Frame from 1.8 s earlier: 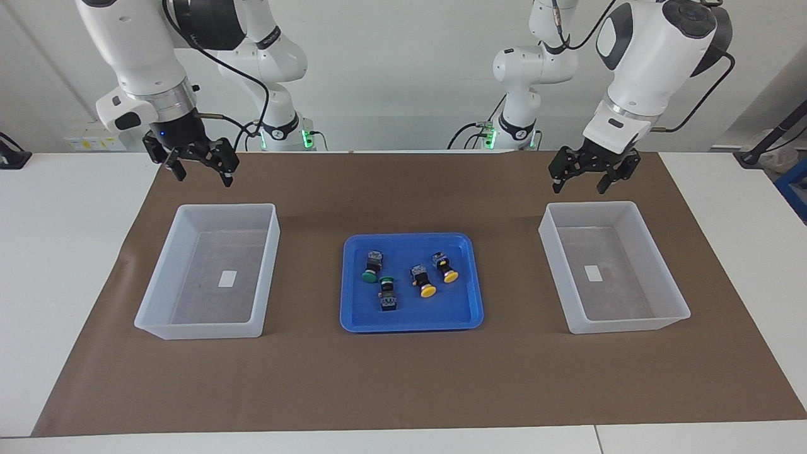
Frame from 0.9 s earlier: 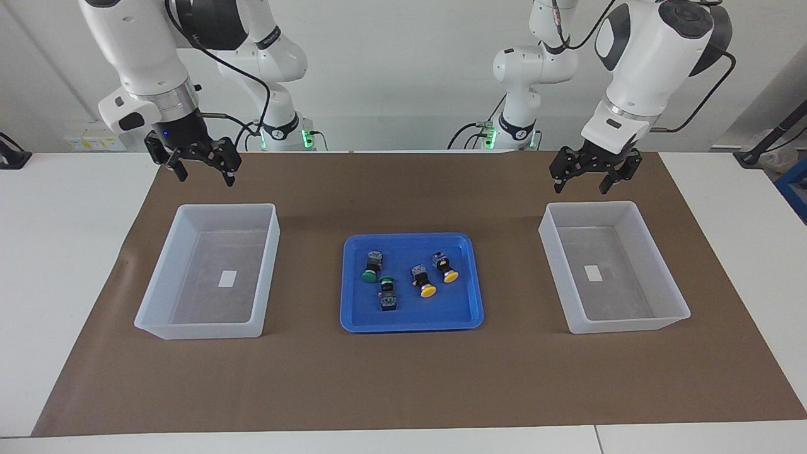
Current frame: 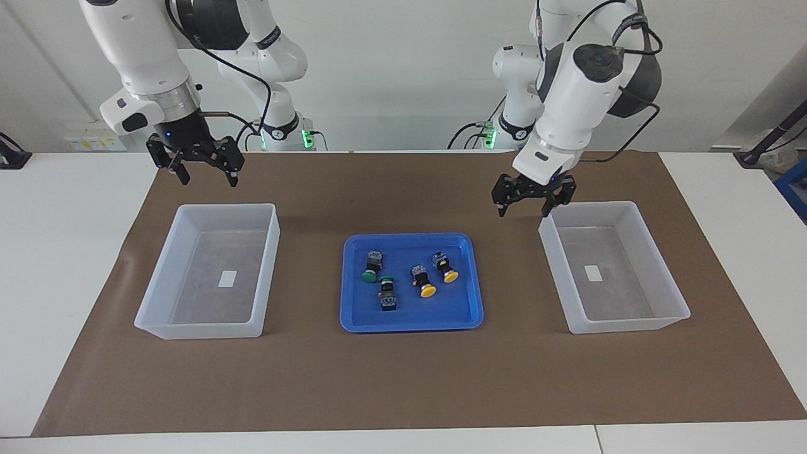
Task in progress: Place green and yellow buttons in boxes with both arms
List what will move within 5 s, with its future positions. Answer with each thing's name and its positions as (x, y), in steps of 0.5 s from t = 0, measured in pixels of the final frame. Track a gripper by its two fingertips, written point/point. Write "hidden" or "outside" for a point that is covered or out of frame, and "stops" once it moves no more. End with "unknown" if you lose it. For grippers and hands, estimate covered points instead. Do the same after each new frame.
yellow push button: (445, 267) (445, 267) (445, 267) (445, 267) (445, 267) (446, 267) (462, 269) (514, 271) (593, 270) (611, 274) (600, 279)
green push button: (387, 294) (387, 294) (387, 294) (387, 294) (387, 294) (387, 294) (387, 294) (387, 294) (387, 294) (383, 296) (354, 288)
robot's left gripper: (501, 216)/(541, 216) (471, 242)/(508, 240) (433, 265)/(466, 259) (431, 271)/(462, 266) (435, 272)/(452, 268) (438, 272)/(448, 269) (443, 270)/(454, 267) (499, 274)/(511, 269) (580, 269)/(594, 268) (606, 270)/(619, 270) (590, 280)/(603, 280)
robot's right gripper: (188, 182)/(233, 184) (214, 195)/(259, 193) (246, 222)/(291, 217) (284, 241)/(327, 234) (320, 260)/(360, 253) (337, 274)/(375, 268) (361, 282)/(397, 277) (361, 292)/(396, 288) (368, 297)/(396, 294) (375, 299)/(390, 297) (349, 289)/(366, 288)

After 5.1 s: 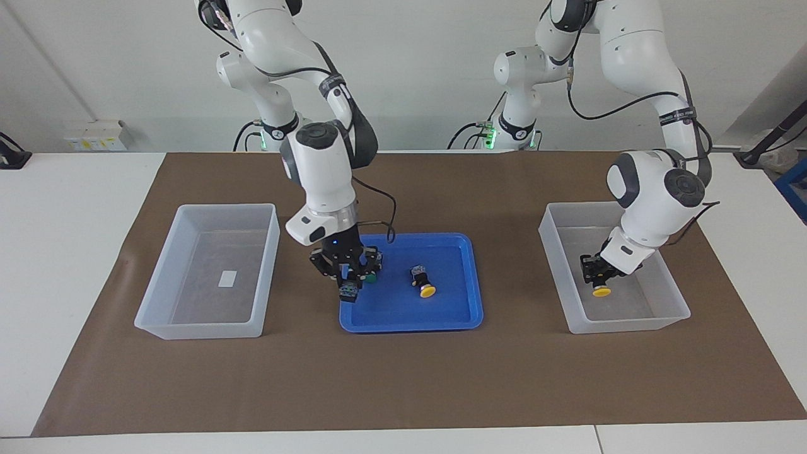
green push button: (349, 286) (276, 275) (227, 272) (204, 285) (198, 295) stops
robot's left gripper: (589, 282)/(601, 282) (586, 288)/(598, 287) (605, 281)/(632, 280) (599, 254)/(627, 253) (546, 253)/(573, 248) (474, 273)/(498, 266) (433, 290)/(455, 283) (425, 296)/(447, 290) (415, 292)/(436, 288) (420, 292)/(431, 290) (430, 294)/(441, 291)
robot's right gripper: (340, 286)/(357, 286) (259, 269)/(275, 271) (221, 270)/(237, 270) (198, 287)/(214, 287) (190, 296)/(206, 297) (181, 295)/(217, 296) (186, 285)/(227, 285) (253, 266)/(293, 266) (321, 260)/(358, 264) (347, 263)/(382, 269) (352, 267)/(386, 274)

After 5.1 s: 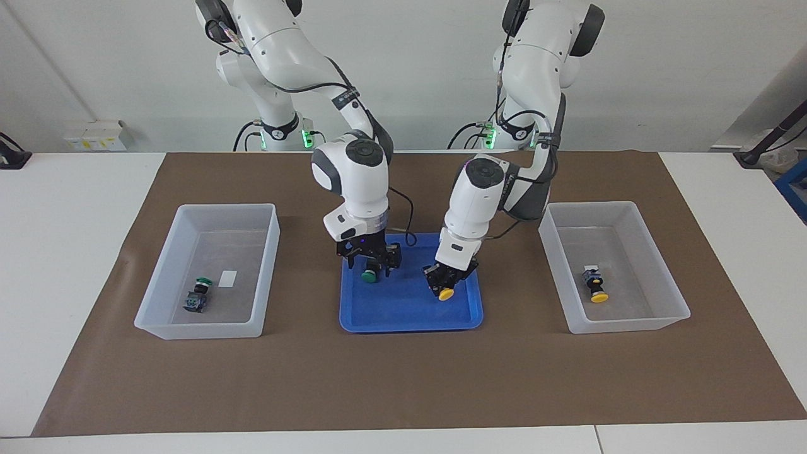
yellow push button: (441, 285) (479, 281) (538, 263) (595, 258) (625, 262) (623, 270) (619, 278) stops
green push button: (372, 267) (372, 267) (371, 269) (359, 269) (318, 258) (267, 254) (233, 256) (233, 259) stops
robot's left gripper: (437, 295)/(448, 292) (475, 290)/(487, 287) (524, 268)/(538, 266) (595, 264)/(609, 264) (621, 270)/(634, 271) (619, 279)/(631, 279) (615, 287)/(628, 287) (617, 286)/(633, 287) (630, 270)/(649, 272) (606, 238)/(625, 239) (594, 205)/(614, 207)
robot's right gripper: (352, 267)/(386, 275) (362, 268)/(395, 274) (368, 275)/(381, 278) (356, 280)/(368, 283) (313, 265)/(326, 269) (257, 262)/(272, 264) (227, 264)/(241, 263) (227, 267)/(240, 267) (231, 266)/(243, 266) (216, 265)/(251, 265) (197, 257)/(236, 260)

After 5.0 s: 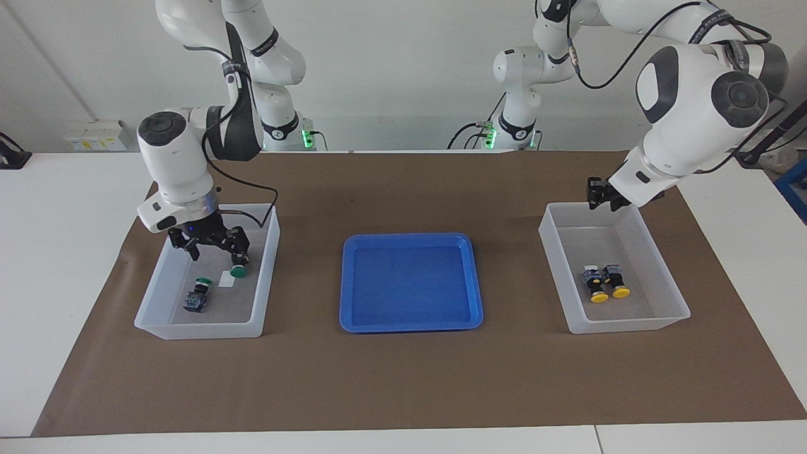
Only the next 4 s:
robot's left gripper: (594, 207)/(614, 208) (585, 178)/(607, 179) (566, 187)/(590, 188) (570, 192)/(597, 193) (593, 188)/(623, 190) (599, 183)/(633, 185) (601, 178)/(646, 180) (594, 180)/(639, 184) (590, 180)/(633, 185)
robot's right gripper: (197, 257)/(237, 261) (183, 220)/(226, 225) (169, 198)/(214, 204) (169, 185)/(215, 191) (173, 181)/(218, 187) (174, 178)/(218, 184) (180, 176)/(224, 181) (177, 170)/(222, 175) (183, 170)/(228, 174)

